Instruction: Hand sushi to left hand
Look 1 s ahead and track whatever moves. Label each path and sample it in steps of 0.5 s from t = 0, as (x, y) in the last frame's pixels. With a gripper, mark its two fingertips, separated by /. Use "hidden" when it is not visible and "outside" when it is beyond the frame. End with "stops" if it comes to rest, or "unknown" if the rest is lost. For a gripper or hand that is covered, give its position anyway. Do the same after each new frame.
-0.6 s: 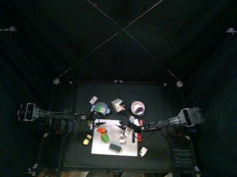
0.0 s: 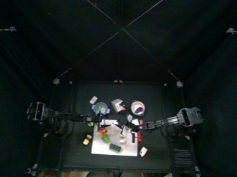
left gripper: (111, 125)/(111, 118) (117, 125)/(118, 117) (118, 124)/(119, 118)

